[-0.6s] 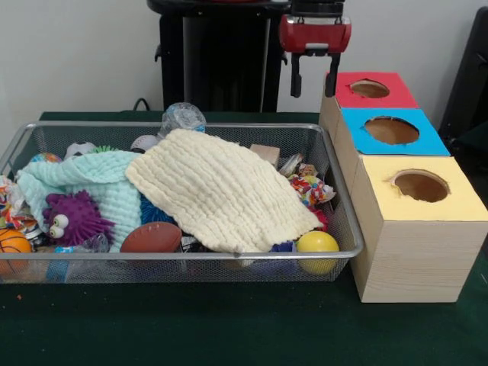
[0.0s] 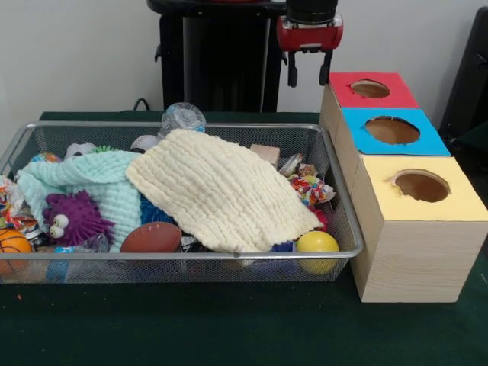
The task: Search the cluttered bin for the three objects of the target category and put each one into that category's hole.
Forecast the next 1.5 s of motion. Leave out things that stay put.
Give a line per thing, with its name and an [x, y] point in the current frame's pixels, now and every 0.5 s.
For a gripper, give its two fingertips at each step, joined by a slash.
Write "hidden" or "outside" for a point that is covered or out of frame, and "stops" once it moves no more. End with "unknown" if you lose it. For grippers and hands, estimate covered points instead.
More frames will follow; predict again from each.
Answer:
gripper: [318, 84]/[296, 86] [318, 81]/[296, 82] [319, 68]/[297, 68] [311, 53]/[288, 54]

